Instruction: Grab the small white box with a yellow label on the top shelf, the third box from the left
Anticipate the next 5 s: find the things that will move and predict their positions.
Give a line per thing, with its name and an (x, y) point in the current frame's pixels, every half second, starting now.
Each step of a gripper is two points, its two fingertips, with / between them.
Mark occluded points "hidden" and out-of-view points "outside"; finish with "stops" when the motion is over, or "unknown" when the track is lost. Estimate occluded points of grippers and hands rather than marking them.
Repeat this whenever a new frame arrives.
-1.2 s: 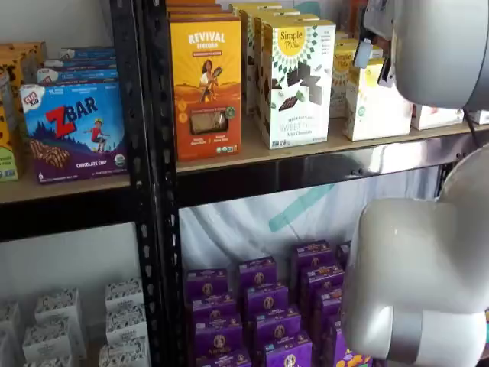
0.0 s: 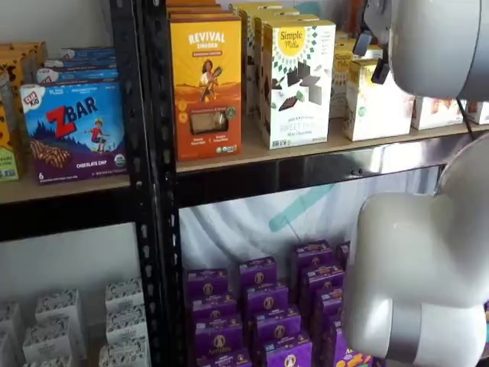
small white box with yellow label: (379, 100) (379, 100) (379, 100) (380, 100) (381, 101) (382, 101) (383, 101) (385, 102) (389, 110) (390, 124) (387, 132)
robot gripper: (358, 54)/(377, 83) (362, 59)/(383, 85) (366, 63)/(387, 86) (368, 67)/(387, 89) (370, 73)/(382, 90) (371, 77)/(378, 91) (371, 77)/(378, 90) (373, 78)/(380, 90) (379, 83)/(385, 95) (379, 96)/(385, 108) (374, 105)/(380, 118)

